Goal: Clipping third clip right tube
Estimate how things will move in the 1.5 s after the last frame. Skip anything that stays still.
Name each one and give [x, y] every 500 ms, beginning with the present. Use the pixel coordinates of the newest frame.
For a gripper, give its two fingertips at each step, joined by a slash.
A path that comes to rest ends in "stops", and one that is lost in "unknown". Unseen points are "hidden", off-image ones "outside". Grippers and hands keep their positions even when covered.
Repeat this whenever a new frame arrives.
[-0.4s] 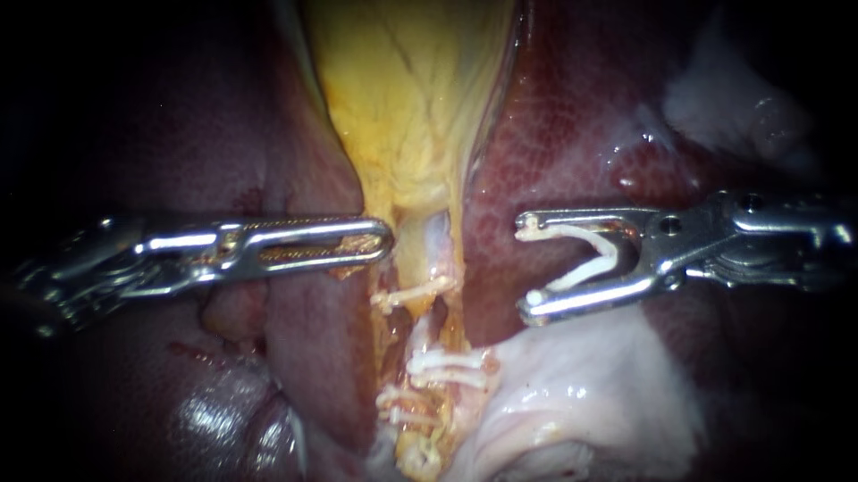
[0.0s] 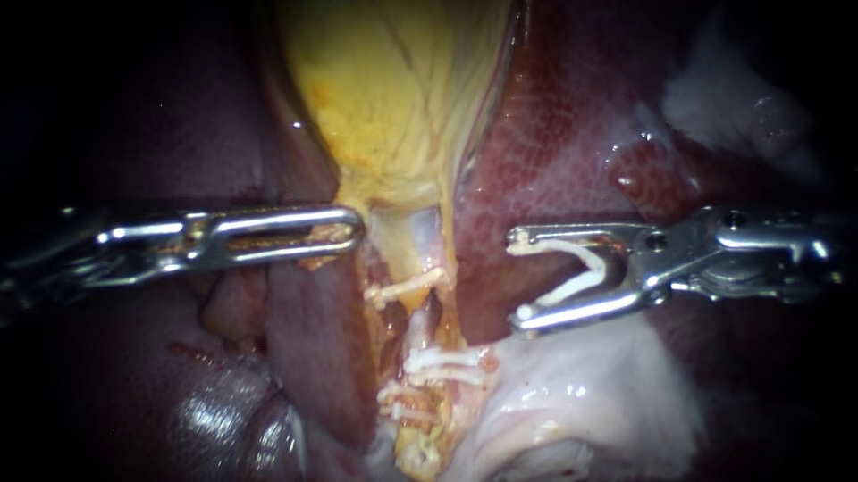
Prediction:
white surgical clip: [560, 273] [492, 309] [460, 331] [429, 353]
yellow gallbladder: [394, 106] [379, 103] stops
left gripper: [363, 228]/[359, 236] [300, 214]/[296, 225] [300, 208]/[296, 218] [299, 201]/[296, 212]
right gripper: [509, 240]/[512, 323] [452, 284]/[452, 349] [419, 308]/[423, 372] [386, 333]/[393, 394]

